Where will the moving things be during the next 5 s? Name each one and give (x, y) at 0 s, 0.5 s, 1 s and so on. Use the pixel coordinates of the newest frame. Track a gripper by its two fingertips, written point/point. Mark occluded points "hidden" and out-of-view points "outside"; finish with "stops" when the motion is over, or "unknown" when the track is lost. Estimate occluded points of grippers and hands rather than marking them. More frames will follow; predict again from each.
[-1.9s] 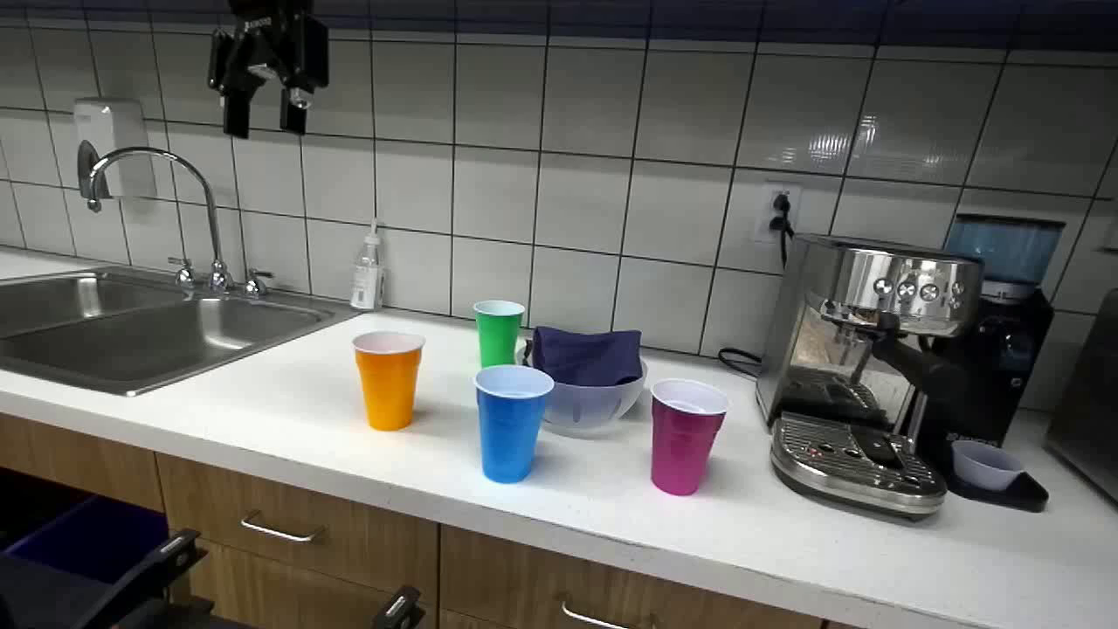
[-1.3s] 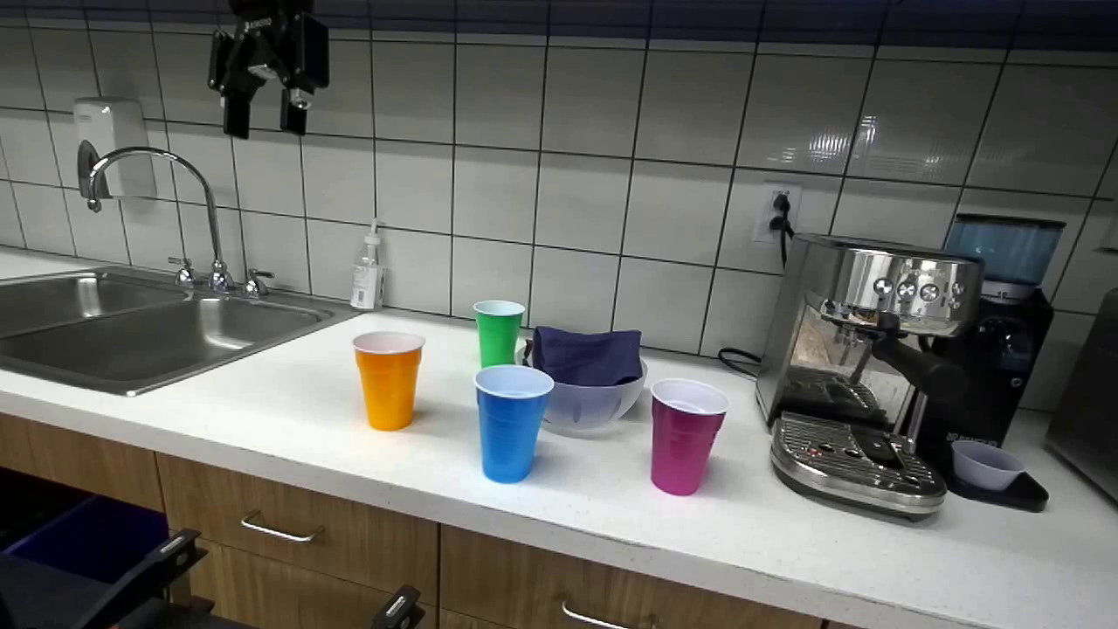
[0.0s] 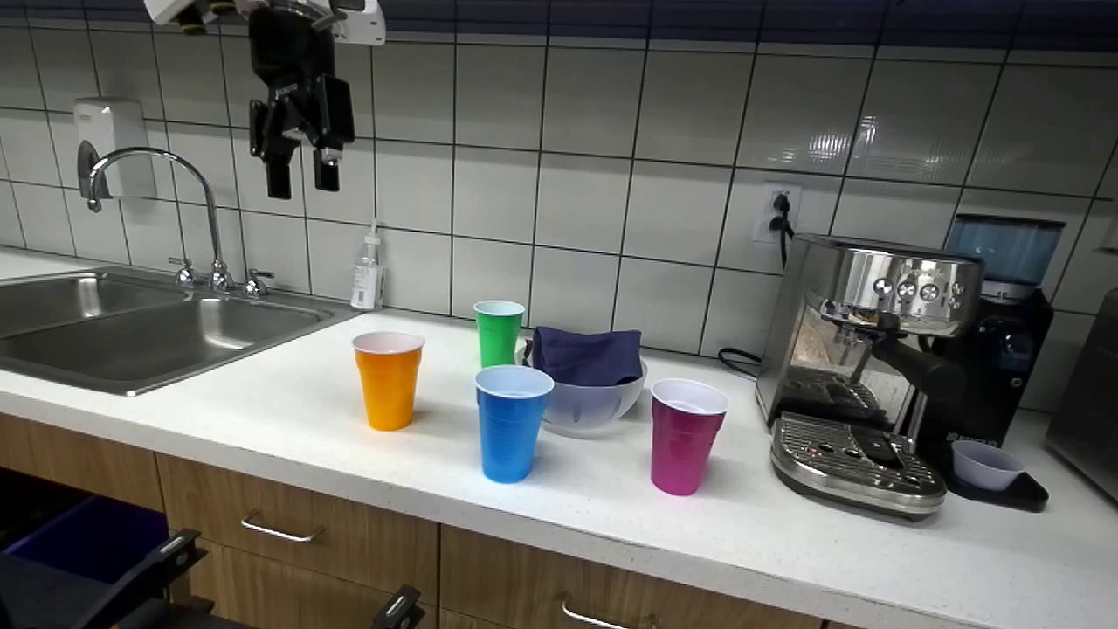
gripper: (331, 191)/(282, 198) (358, 225)/(312, 226) (379, 249)/(333, 245) (405, 273)/(360, 268) (438, 284)/(394, 278) (457, 295)/(415, 288) (474, 297)/(433, 291) (483, 302)/(445, 294) (492, 305)/(456, 297) (493, 311)/(458, 303) (489, 318)/(465, 312)

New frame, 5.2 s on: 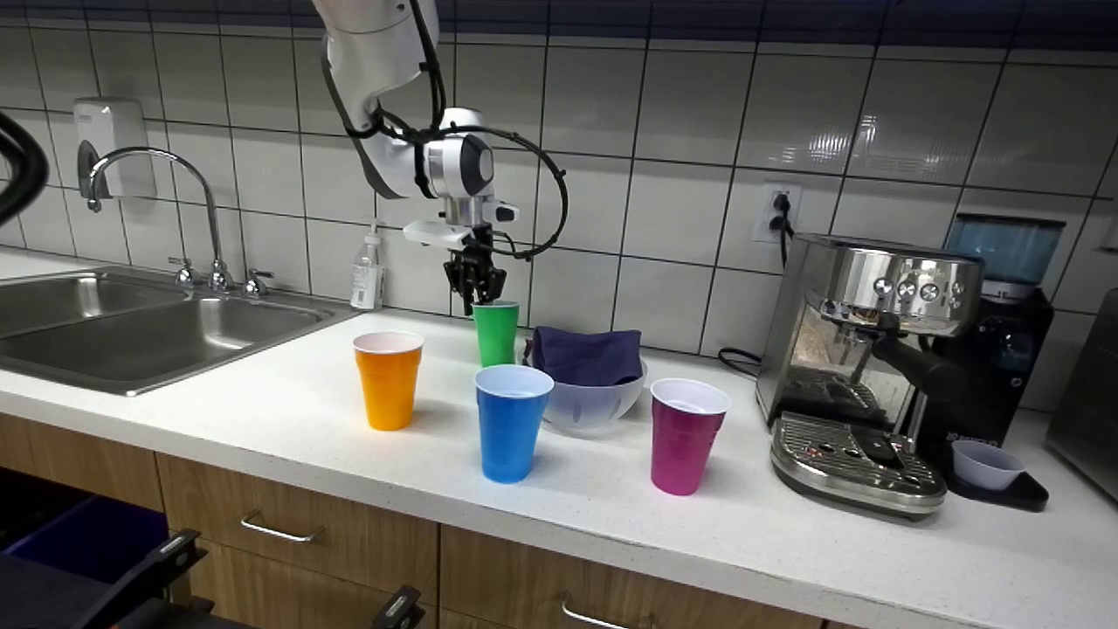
green plastic cup: (496, 334) (491, 331) (483, 325) (459, 317) (431, 308) (401, 301) (371, 296) (341, 290) (332, 288) (330, 283) (346, 281)
gripper: (486, 320)/(470, 316) (484, 315)/(481, 315) (475, 310)/(474, 309) (449, 293)/(446, 293) (419, 288)/(417, 287) (385, 282)/(383, 282) (352, 275)/(350, 275) (323, 270)/(320, 270) (310, 267)/(307, 267) (308, 262)/(305, 262) (325, 259)/(322, 259)

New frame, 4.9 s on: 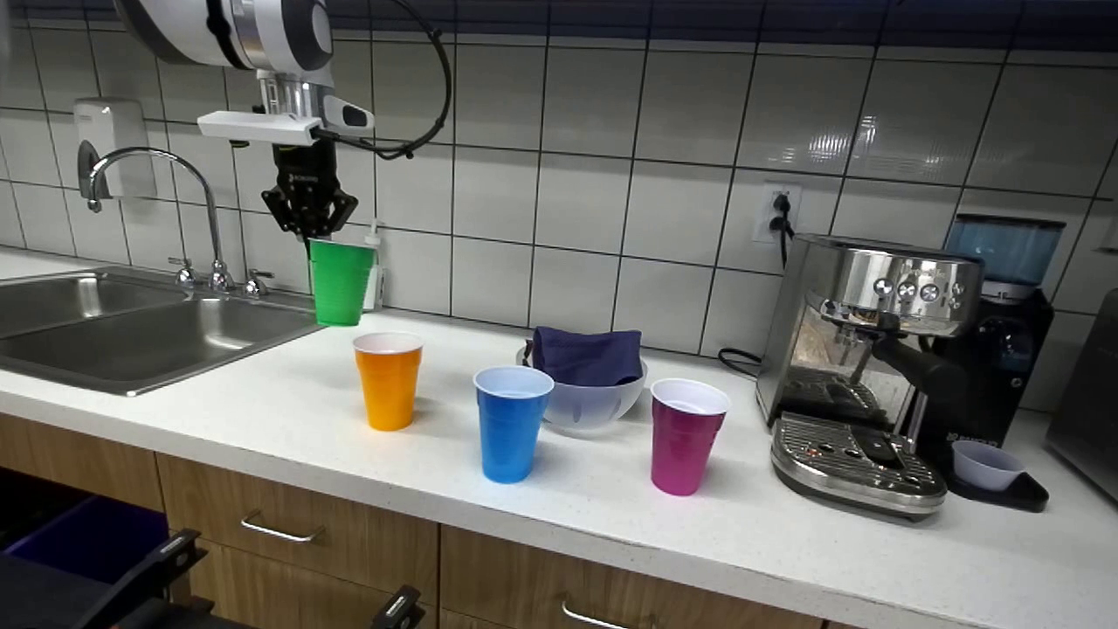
green plastic cup: (341, 281) (360, 279) (375, 276) (390, 273) (403, 270) (401, 276) (397, 287) (392, 298) (390, 316) (390, 326) (388, 365)
gripper: (320, 260)/(317, 259) (342, 257)/(339, 257) (354, 252)/(351, 252) (369, 252)/(366, 252) (385, 246)/(382, 246) (379, 252)/(376, 251) (375, 263)/(371, 263) (369, 271)/(366, 270) (367, 291)/(364, 290) (366, 300)/(362, 300) (377, 301)/(349, 299)

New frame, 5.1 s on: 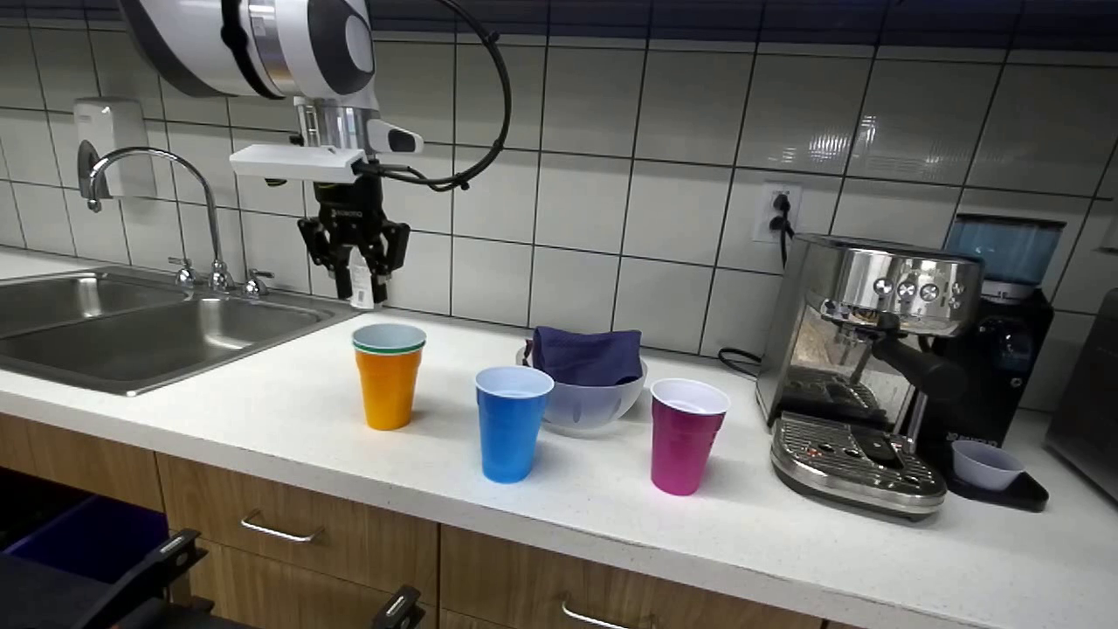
gripper: (379, 300)/(347, 298) (397, 291)/(336, 286) (418, 292)/(359, 286) (444, 303)/(387, 295) (467, 326)/(410, 317) (492, 351)/(434, 340) (507, 369)/(449, 356) (507, 385)/(451, 372) (509, 396)/(466, 385) (501, 397)/(490, 394) (495, 386)/(493, 386)

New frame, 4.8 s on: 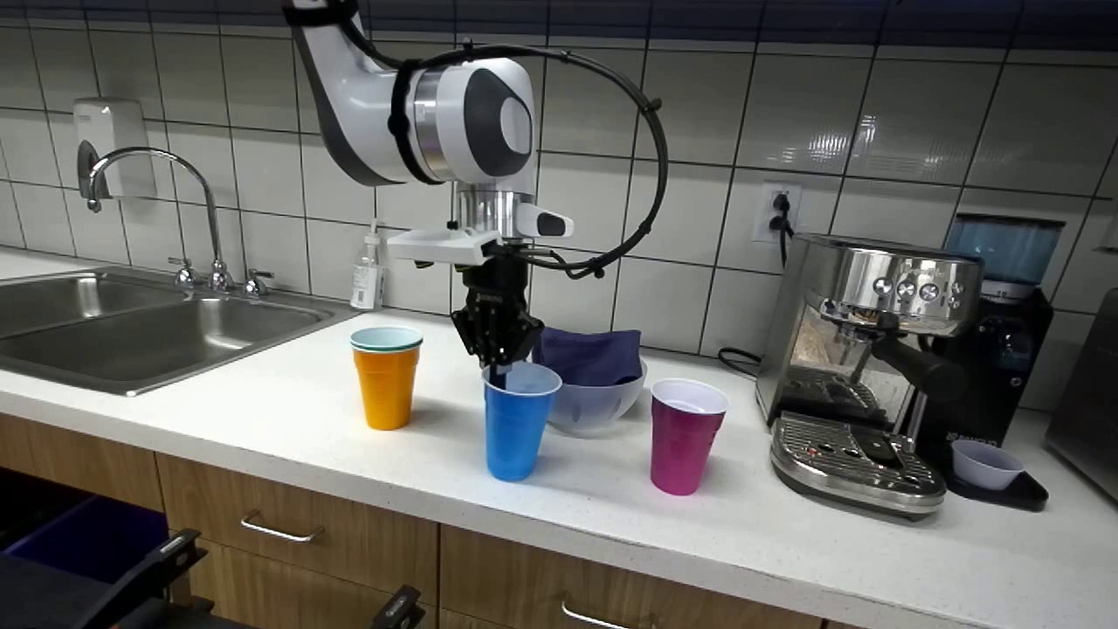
blue plastic cup: (517, 419) (515, 383) (503, 334) (477, 288) (438, 263) (416, 260) (402, 268) (396, 276) (396, 284) (394, 292) (389, 304)
gripper: (496, 393)/(494, 393) (494, 361)/(492, 361) (486, 313)/(483, 312) (459, 269)/(457, 268) (419, 242)/(416, 242) (394, 238)/(392, 237) (380, 245)/(377, 245) (372, 254)/(369, 254) (373, 261)/(370, 261) (372, 269)/(369, 269) (364, 282)/(361, 282)

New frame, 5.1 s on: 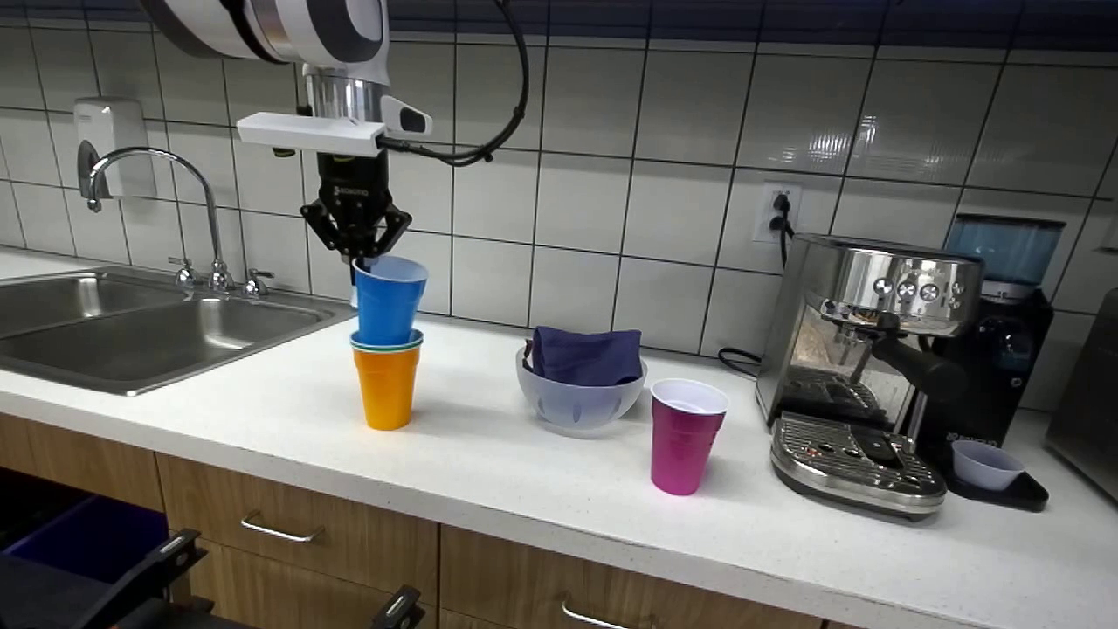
blue plastic cup: (388, 306) (391, 314) (386, 365) stops
gripper: (363, 284)/(361, 284) (368, 292)/(365, 292) (383, 292)/(354, 291) (406, 281)/(343, 278) (441, 286)/(380, 281) (487, 296)/(428, 292) (544, 323)/(485, 318) (598, 356)/(539, 348) (648, 374)/(588, 365) (682, 391)/(623, 380) (686, 412)/(636, 395)

